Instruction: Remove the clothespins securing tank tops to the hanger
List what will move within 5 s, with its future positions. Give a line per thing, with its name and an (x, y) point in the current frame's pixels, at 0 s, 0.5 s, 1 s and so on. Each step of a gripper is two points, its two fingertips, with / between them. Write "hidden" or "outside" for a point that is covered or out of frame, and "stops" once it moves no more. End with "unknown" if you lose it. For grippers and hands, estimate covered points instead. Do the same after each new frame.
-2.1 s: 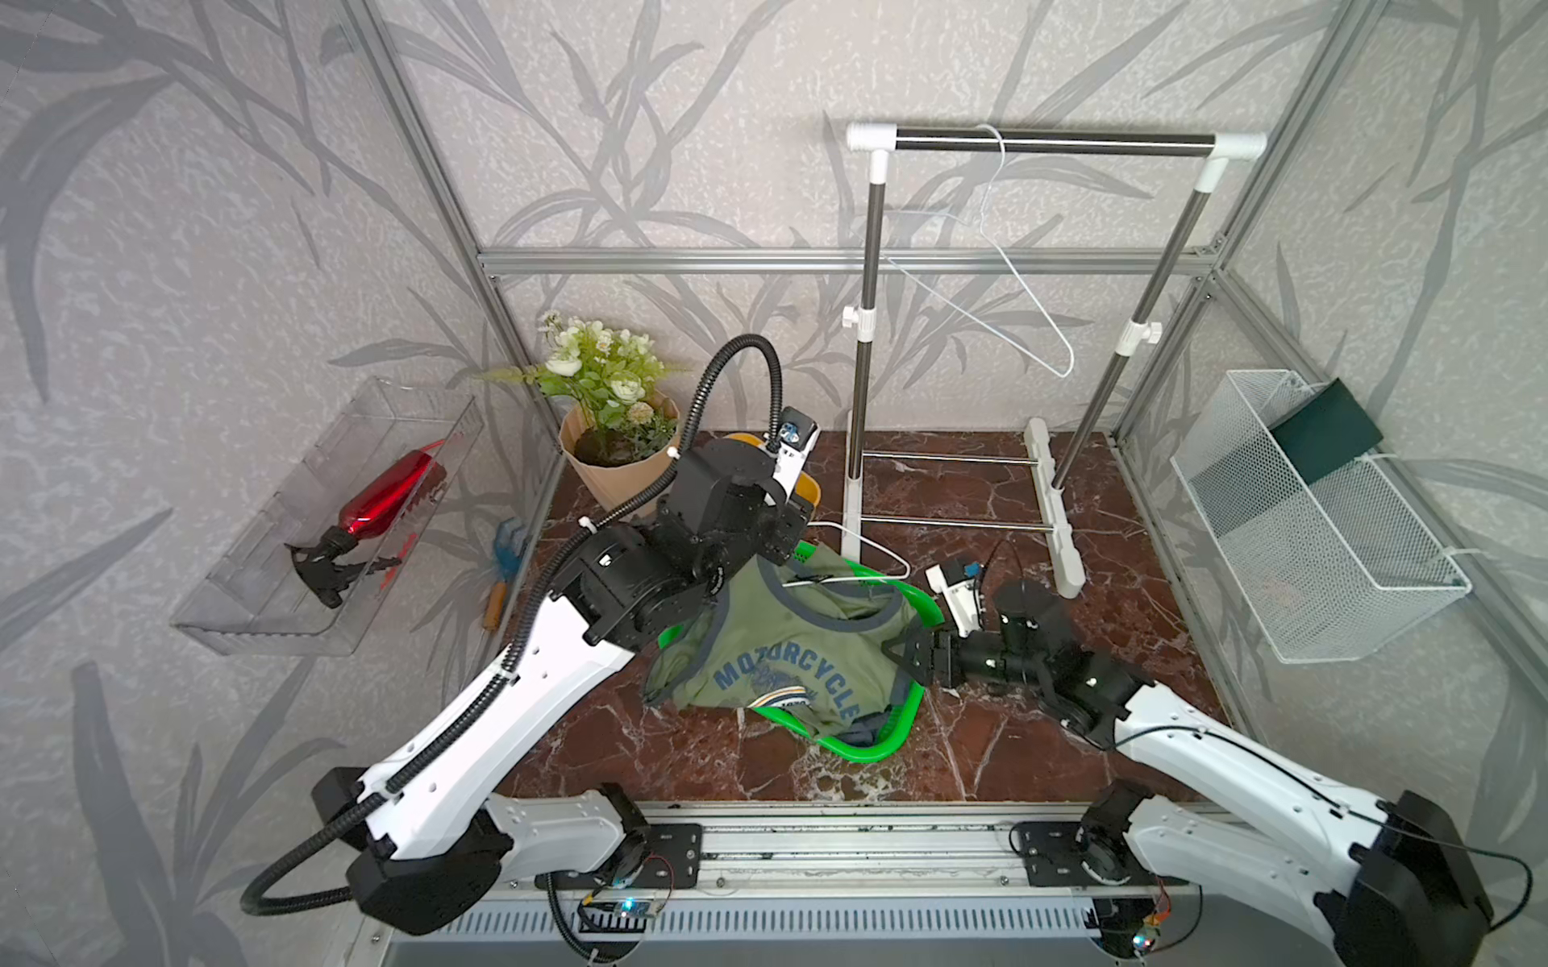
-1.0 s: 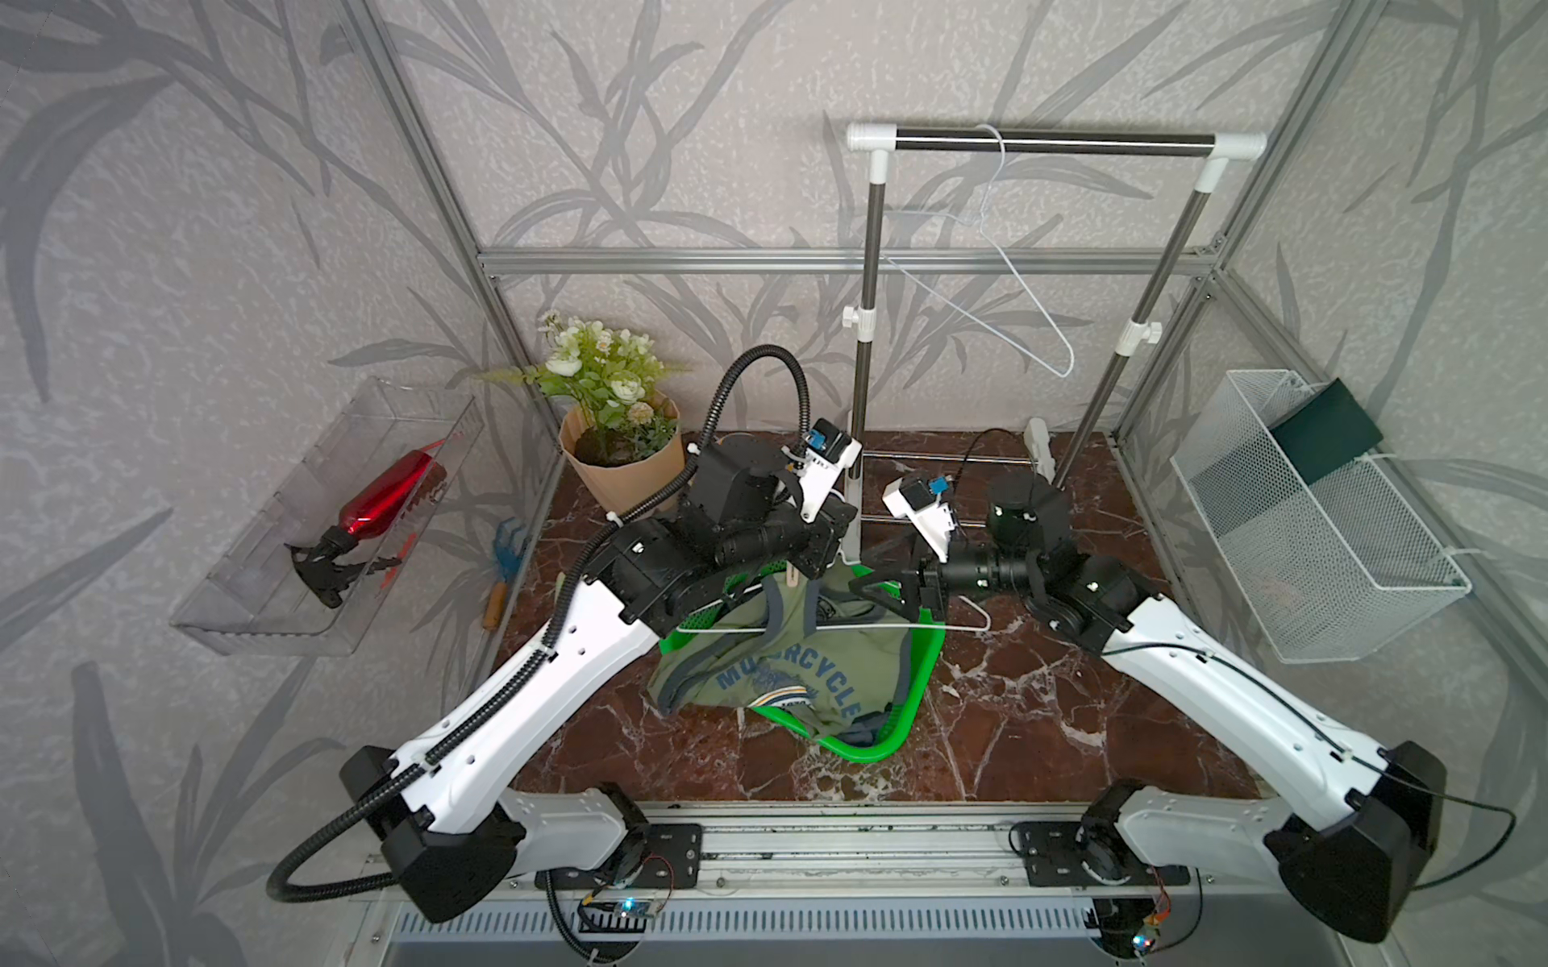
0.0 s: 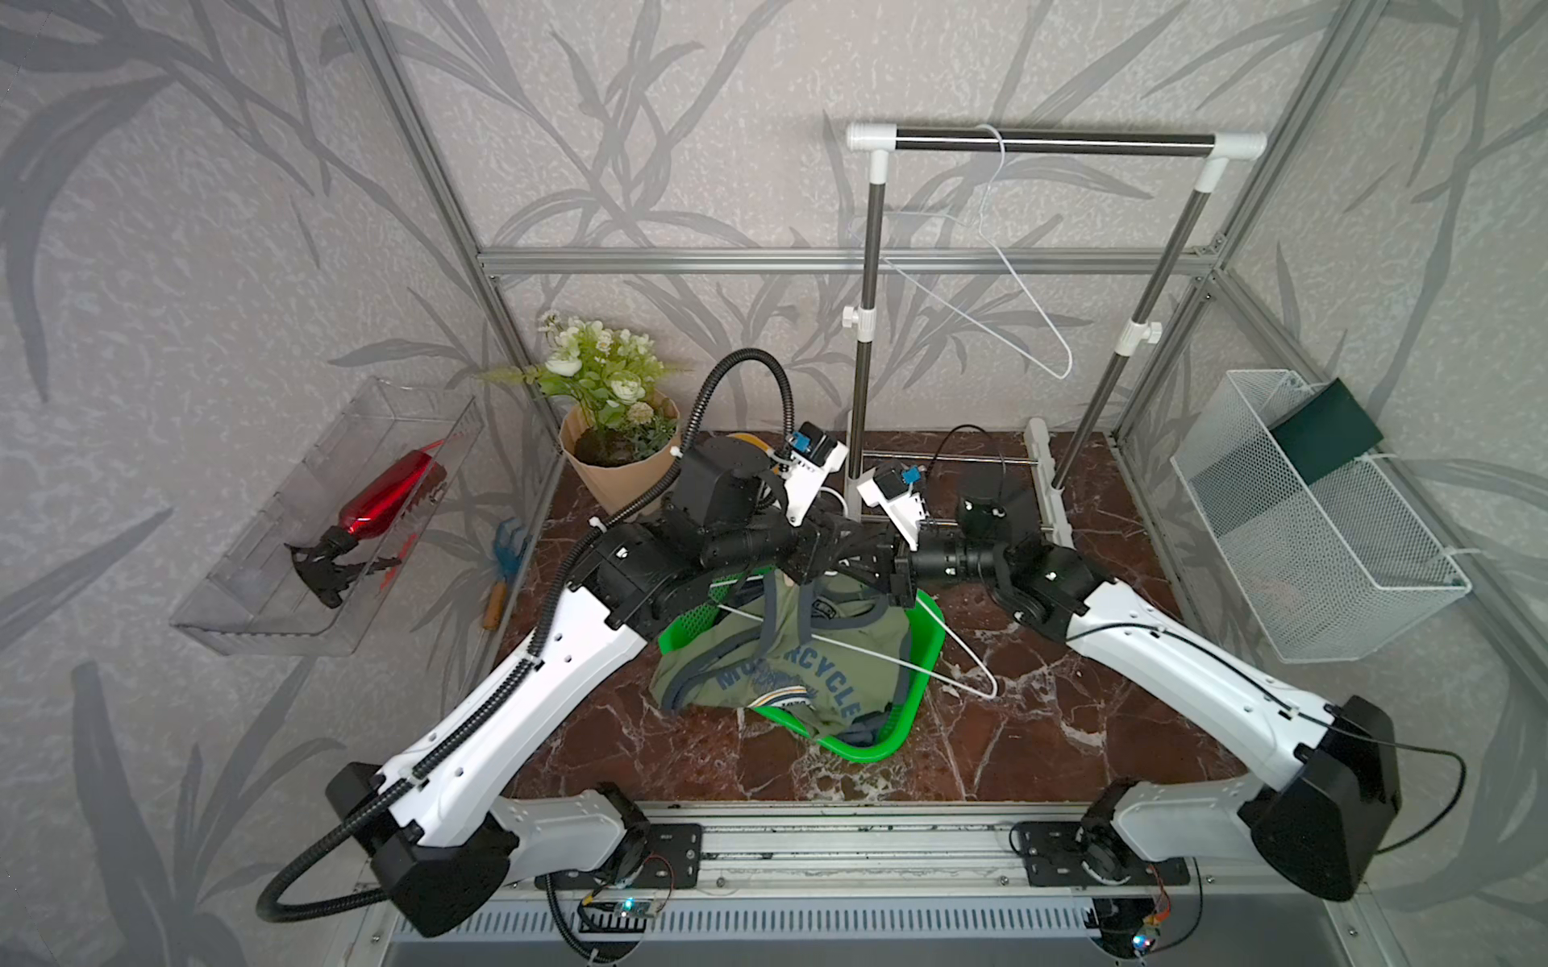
beige clothespin: hidden (796, 571) (798, 563) (793, 571) (789, 562) (787, 550) (782, 552) (779, 553) stops
robot's left gripper: (830, 508)/(858, 528) (749, 496)/(812, 530) (728, 535)/(787, 555) (761, 531)/(803, 538) (783, 533)/(811, 535) (790, 542)/(809, 545) (795, 548)/(805, 549) stops
robot's right gripper: (827, 561)/(828, 558) (832, 566)/(833, 563) (848, 565)/(849, 562) (851, 569)/(852, 567) (850, 565)/(851, 563) (852, 554)/(853, 552) (851, 556)/(851, 553) (850, 556)/(850, 554) (848, 555)/(848, 553) (851, 542)/(851, 540) (851, 542)/(851, 541)

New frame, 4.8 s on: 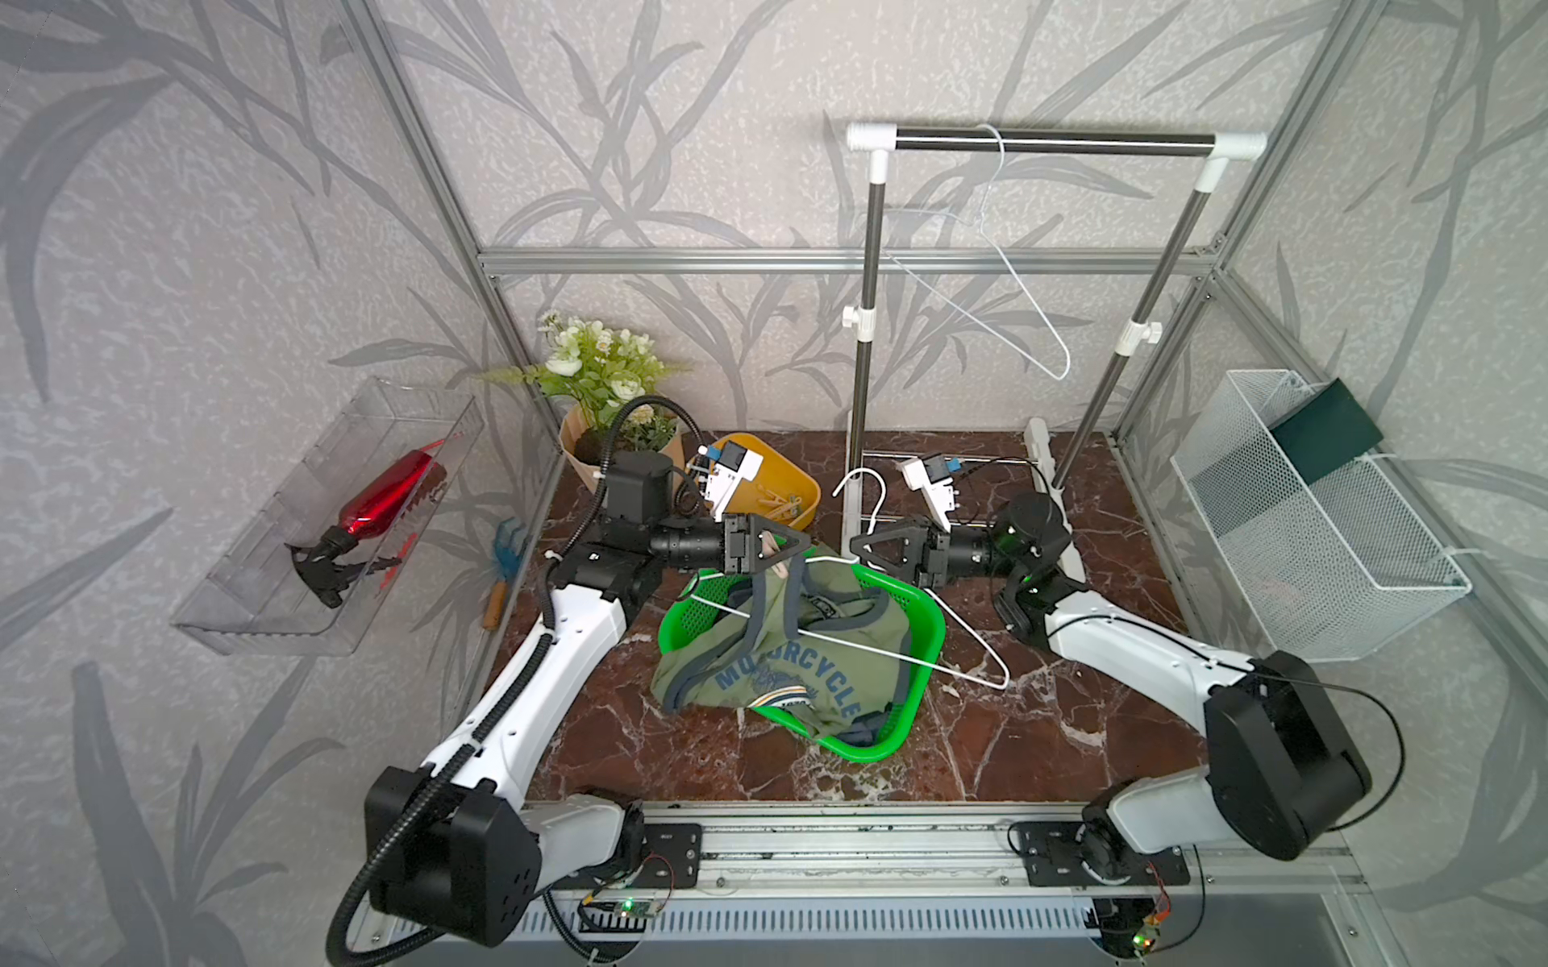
white wire hanger: (859, 590) (856, 590) (863, 601) (873, 608) (881, 617) (884, 624) (888, 626) (894, 625) (901, 616) (908, 617) (937, 624)
beige clothespin: (772, 544) (769, 546) (780, 533) (788, 496) (796, 468) hidden hidden (769, 489) stops
robot's left gripper: (799, 540)/(809, 542) (802, 543)/(808, 544) (805, 518)/(811, 519) (811, 483)/(817, 483) (815, 456)/(823, 455) (796, 441)/(804, 439) (777, 438)/(787, 435) (753, 467)/(788, 456) (734, 448)/(782, 443) (749, 561)/(806, 563) (745, 606)/(801, 608)
robot's right gripper: (852, 543)/(851, 541) (850, 545)/(849, 543) (854, 559)/(854, 557) (862, 565)/(862, 563) (872, 574)/(873, 572) (872, 577)/(873, 575) (877, 580)/(877, 578) (881, 580)/(882, 579) (886, 563)/(887, 561) (891, 565)/(893, 563) (910, 570)/(911, 569)

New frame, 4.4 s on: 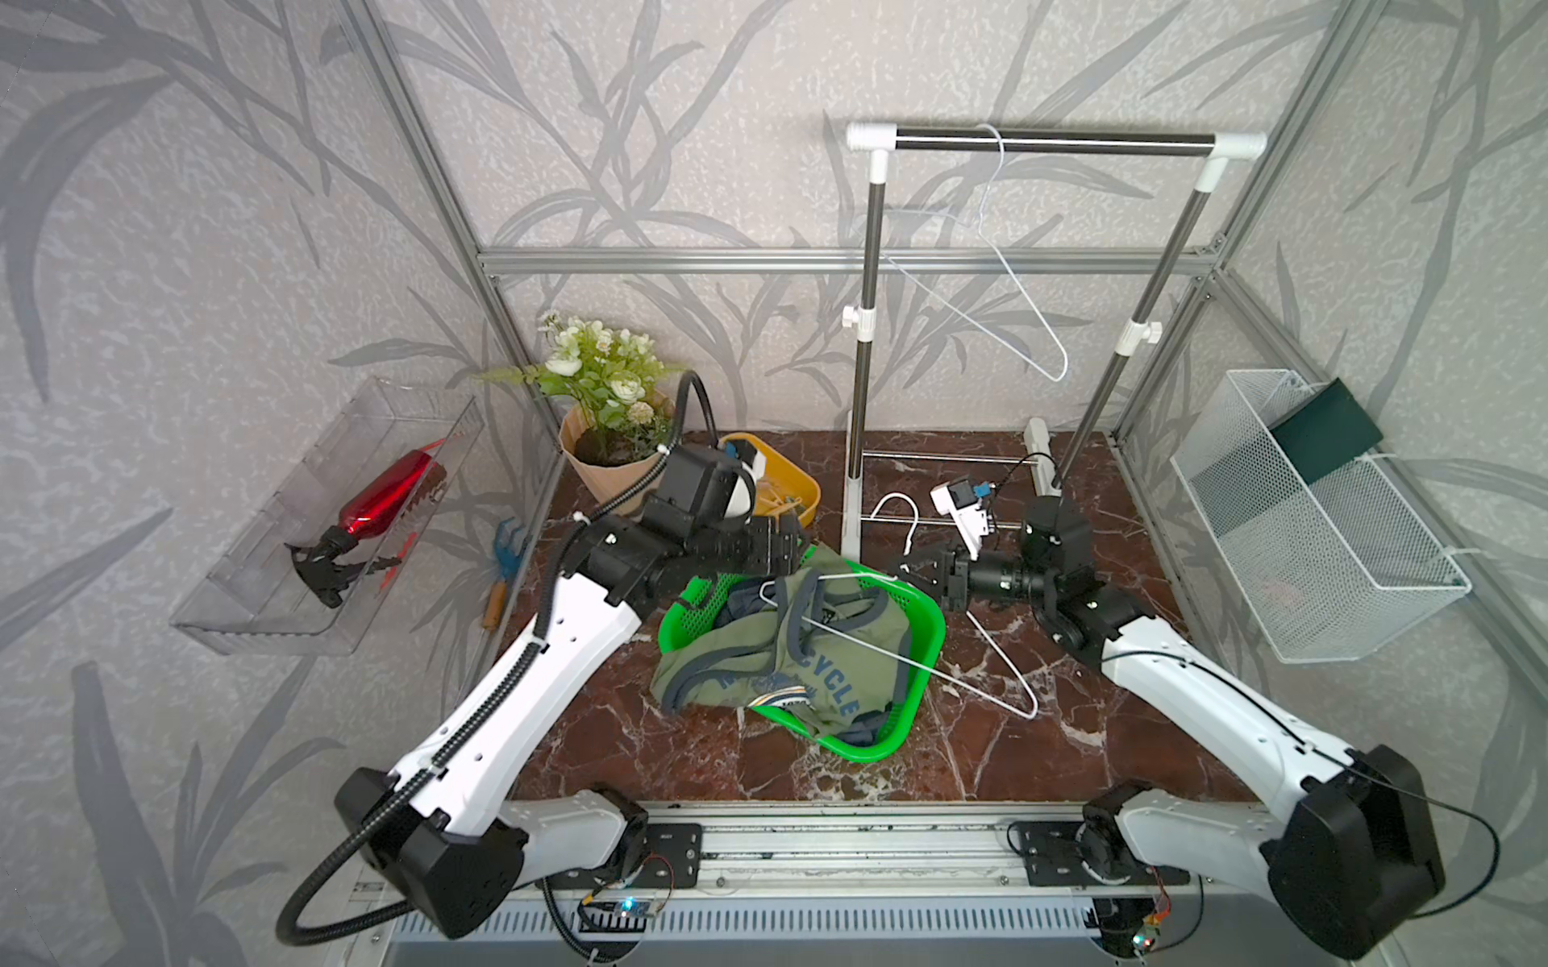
white wire hanger: (905, 616) (933, 623) (961, 629) (989, 636) (993, 639) (997, 641) (997, 631) (992, 602) (987, 573) (972, 583) (954, 584)
robot's left gripper: (749, 536)/(807, 539) (745, 608)/(801, 610) (739, 593)/(792, 596) (714, 620)/(780, 628) (750, 658)/(770, 660) (788, 586)/(792, 586) (793, 583)/(826, 589) (778, 513)/(840, 525) (866, 456)/(910, 486) (902, 435)/(925, 478) (953, 422)/(968, 447)
robot's right gripper: (889, 565)/(890, 563) (907, 569)/(909, 567) (945, 562)/(947, 559) (965, 572)/(967, 569) (961, 584)/(963, 581) (968, 585)/(971, 582) (994, 539)/(997, 537) (1009, 459)/(1012, 457) (969, 505)/(971, 503) (957, 526)/(958, 524) (939, 533)/(940, 531)

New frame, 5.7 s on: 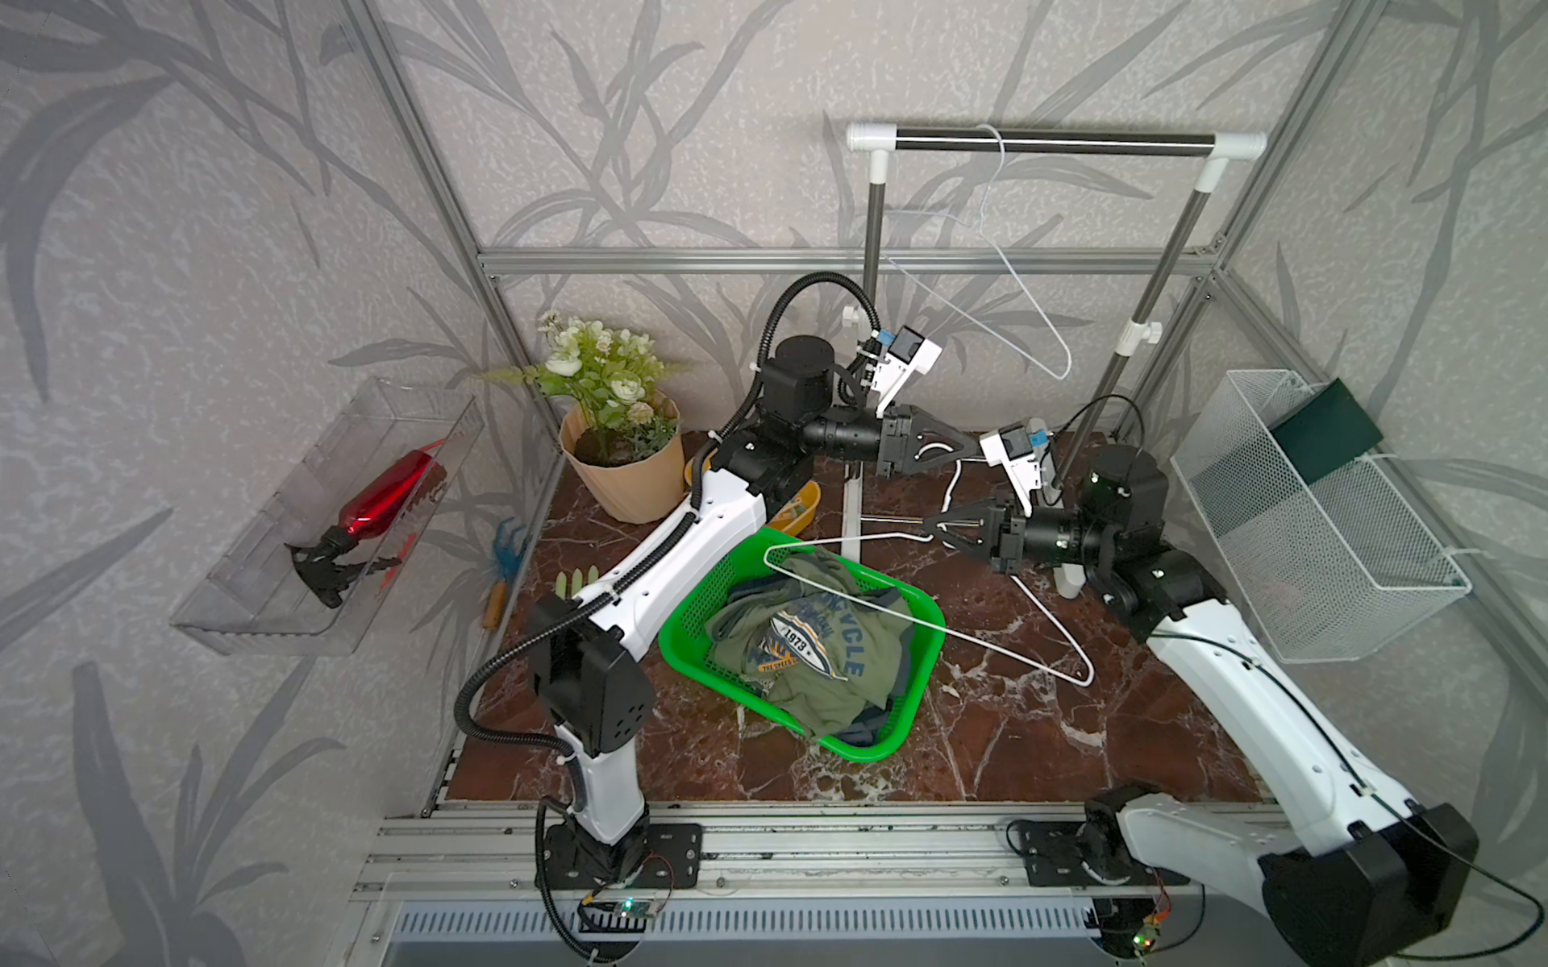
white wire hanger: (936, 573) (926, 564) (908, 550) (925, 544) (926, 542) (906, 553) (918, 559) (915, 566) (919, 575) stops
robot's left gripper: (976, 449)/(976, 450) (973, 446)/(974, 447) (955, 427)/(956, 428) (949, 426)/(949, 427) (941, 431)/(942, 432) (951, 433)/(951, 434) (952, 442)/(952, 444) (951, 449)/(952, 450) (944, 464)/(945, 465) stops
robot's right gripper: (925, 521)/(925, 519) (937, 513)/(940, 504) (968, 583)/(972, 564) (980, 620)/(984, 592) (997, 634)/(993, 588) (938, 597)/(940, 575) (933, 591)/(934, 565) (924, 614)/(923, 585) (993, 624)/(1010, 569) (969, 651)/(997, 605) (975, 636)/(992, 581)

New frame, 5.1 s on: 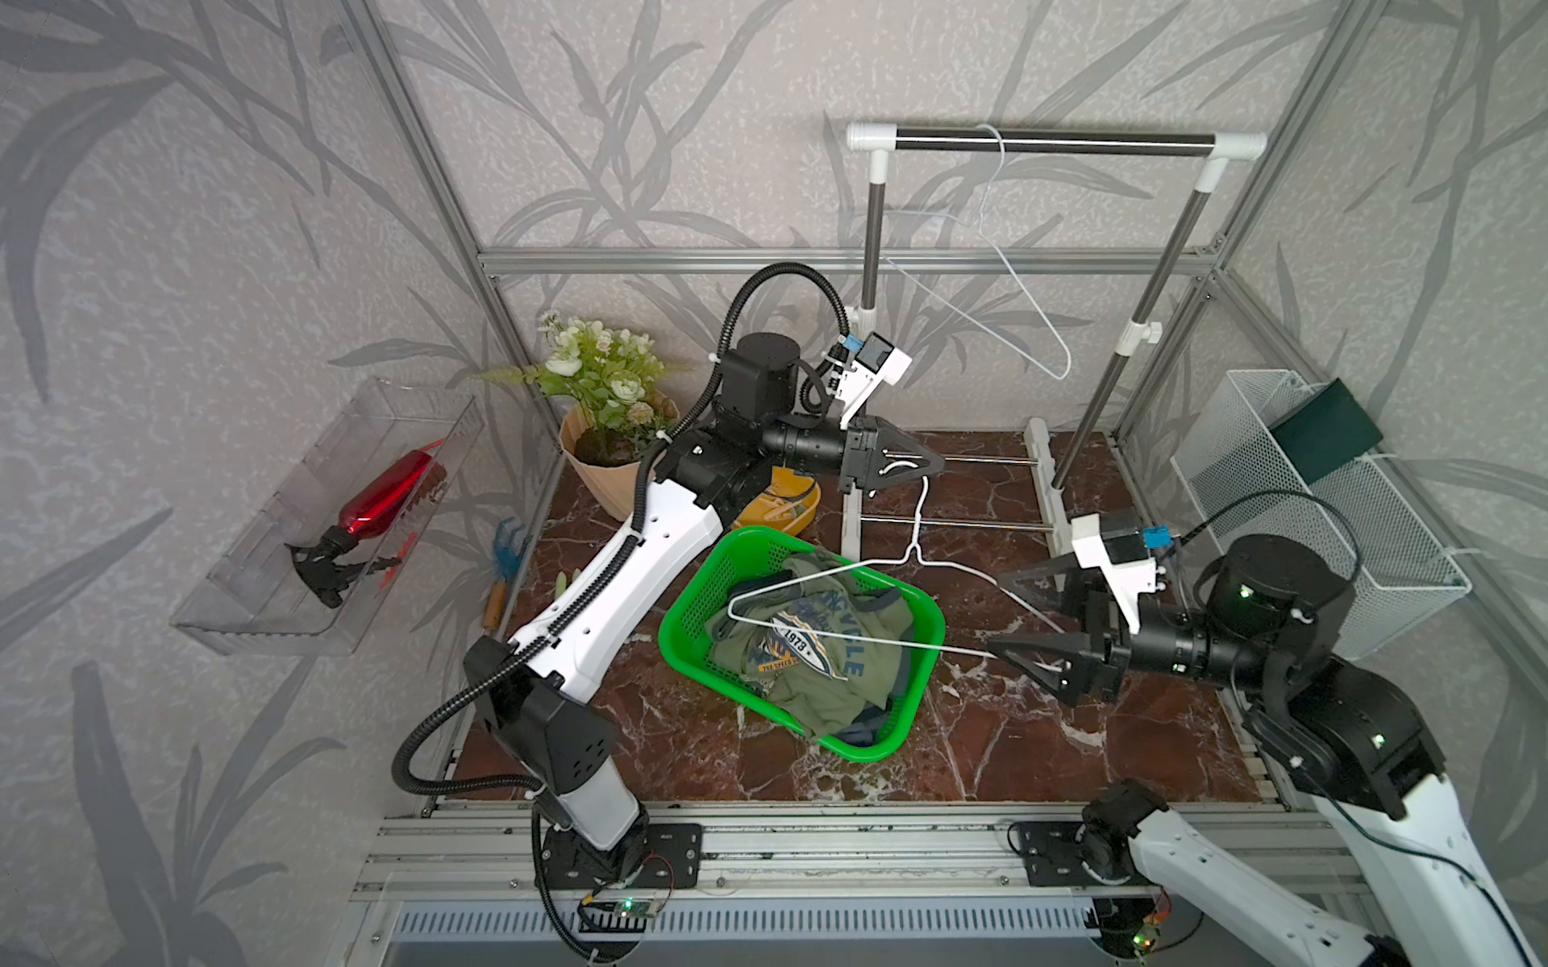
white wire hanger: (914, 587) (909, 600) (908, 607) (914, 611) (931, 610) (962, 532) (1016, 339) (1016, 263) (980, 268) (951, 271) (951, 271)
robot's left gripper: (942, 465)/(943, 466) (942, 470)/(943, 471) (939, 468)/(940, 470) (928, 480)/(928, 482) (866, 454)/(898, 488) (762, 523)/(813, 541) (769, 571)/(814, 578) (777, 574)/(818, 580) (783, 579)/(821, 583) (779, 564)/(825, 571) (694, 541)/(757, 538)
robot's right gripper: (984, 638)/(994, 579) (977, 624)/(1003, 571) (980, 612)/(981, 609) (976, 631)/(977, 629) (986, 632)/(987, 630) (1011, 553)/(1014, 551) (1087, 348)/(1091, 347) (1021, 258)/(1024, 258) (948, 290)/(951, 290) (958, 375)/(1027, 365) (1049, 537)/(1126, 530)

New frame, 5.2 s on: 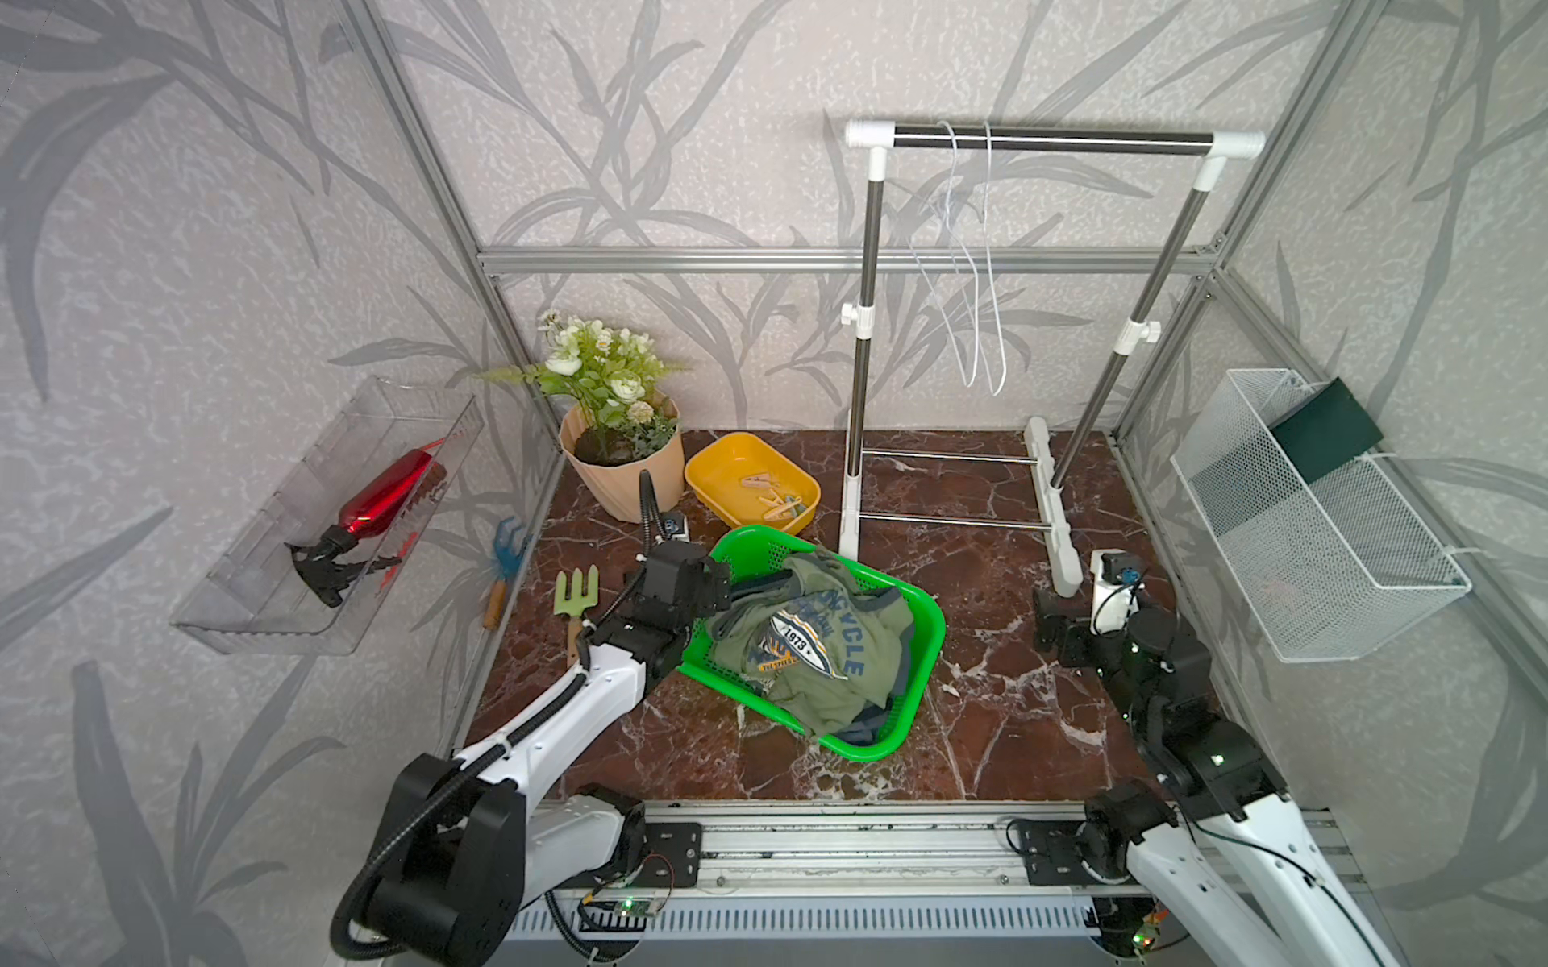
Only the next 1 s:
white wire hanger: (951, 271) (932, 269) (915, 264)
robot's left gripper: (653, 572)/(717, 568) (607, 553)/(670, 543) (611, 565)/(672, 559)
robot's right gripper: (1037, 592)/(1110, 589) (1036, 607)/(1101, 613) (1004, 588)/(1063, 586)

